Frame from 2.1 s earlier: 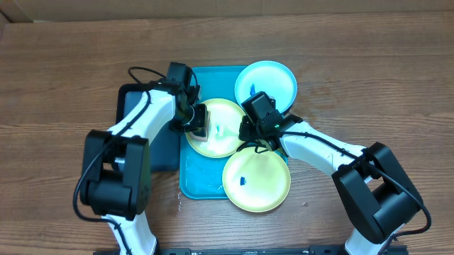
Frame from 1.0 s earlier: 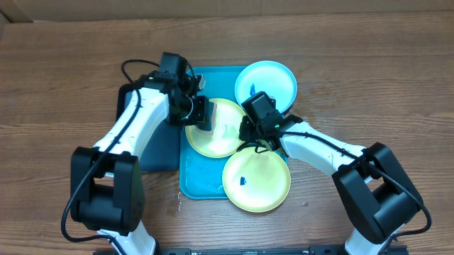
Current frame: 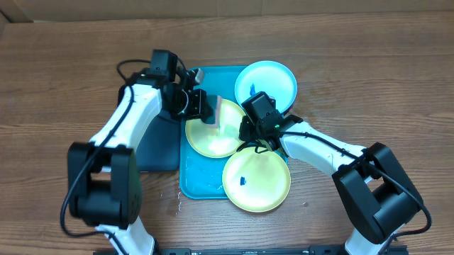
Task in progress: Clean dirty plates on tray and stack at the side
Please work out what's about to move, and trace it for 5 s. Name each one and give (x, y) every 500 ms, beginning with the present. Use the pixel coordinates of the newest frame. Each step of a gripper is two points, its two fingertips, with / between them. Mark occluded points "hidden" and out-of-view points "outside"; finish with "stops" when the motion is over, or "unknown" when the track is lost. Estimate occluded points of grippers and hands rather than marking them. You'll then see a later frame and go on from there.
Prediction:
green and pink sponge: (212, 111) (206, 110) (200, 108) (170, 117) (145, 137) (148, 142) stops
yellow plate: (216, 128) (216, 128) (216, 128) (216, 128) (216, 128) (216, 128) (213, 123) (209, 116) (197, 110) (173, 106) (151, 100)
robot's left gripper: (212, 112)/(212, 112) (204, 123)/(204, 123) (218, 129)/(218, 129) (160, 113)/(160, 113) (144, 133)/(144, 133) (130, 131)/(150, 123) (91, 121)/(117, 96) stops
robot's right gripper: (249, 131)/(249, 131) (249, 131)/(249, 131) (249, 131)/(249, 131) (249, 131)/(249, 131) (249, 131)/(249, 131) (246, 131)/(250, 132) (247, 131)/(247, 131) (246, 123)/(246, 123) (238, 105)/(238, 105) (208, 99)/(209, 99) (188, 97)/(188, 97)

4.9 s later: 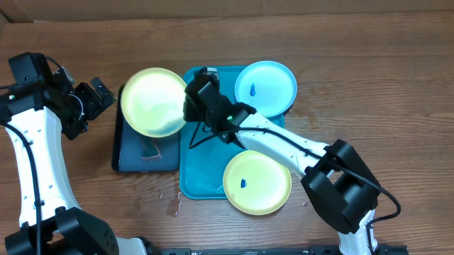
yellow plate: (154, 102) (142, 82) (134, 63) (122, 52) (117, 48) (114, 49) (113, 49) (113, 49) (113, 49) (113, 49) (121, 55)
robot's right gripper: (191, 100)/(191, 100) (181, 77)/(181, 77) (174, 53)/(174, 53) (163, 40)/(163, 40) (155, 39)/(155, 39) stops

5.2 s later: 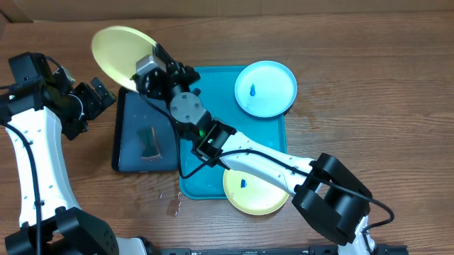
yellow plate: (126, 59) (128, 63) (128, 63) (127, 62) (127, 62) (127, 62) (138, 68) (191, 69) (271, 68) (352, 66) (355, 91)
robot's right gripper: (162, 49)/(162, 49) (164, 49)/(164, 49) (164, 51)/(165, 51) (164, 51)/(165, 51) (164, 51)/(165, 51) (164, 51)/(165, 51) (170, 53)/(170, 53) (198, 57)/(198, 57) (333, 38)/(334, 38) (401, 75)/(401, 75) (386, 108)/(386, 108)

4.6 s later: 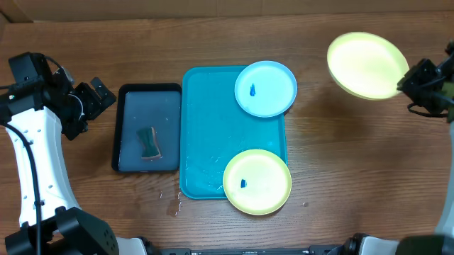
yellow plate: (368, 66) (352, 98) (347, 101) (331, 101) (324, 100) stops
robot's right gripper: (405, 83)/(405, 83) (385, 110)/(385, 110) (377, 114)/(377, 114) (353, 118)/(353, 119) (348, 114)/(348, 114) (345, 115)/(347, 116) (338, 112)/(354, 123) (319, 141)/(339, 150) (294, 177)/(310, 181) (288, 184)/(296, 186) (288, 185)/(295, 187)

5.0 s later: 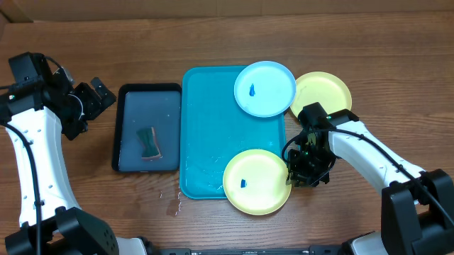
yellow plate with blue stain: (257, 182) (256, 181) (253, 177) (244, 163) (228, 146) stops
robot's right gripper: (288, 185)/(295, 187) (288, 192)/(294, 194) (288, 188)/(288, 188) (277, 172)/(278, 173) (257, 157)/(257, 157) (260, 151)/(261, 152) (260, 144)/(266, 147) (258, 150)/(263, 152) (257, 146)/(257, 146) (256, 140)/(265, 142) (258, 149)/(266, 151)

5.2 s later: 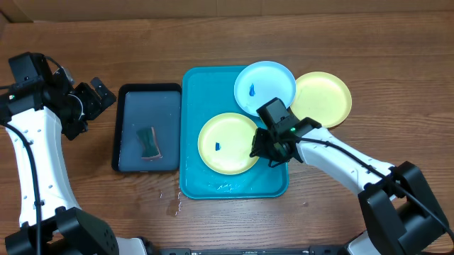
robot's left gripper: (88, 122)/(114, 97) (88, 122)/(114, 97) (88, 122)/(114, 97) (88, 122)/(115, 97) (88, 122)/(114, 97) (88, 122)/(114, 97) (102, 123)/(115, 110) (135, 127)/(145, 121) (139, 136)/(147, 132) (145, 143)/(150, 141) (147, 146)/(152, 144)

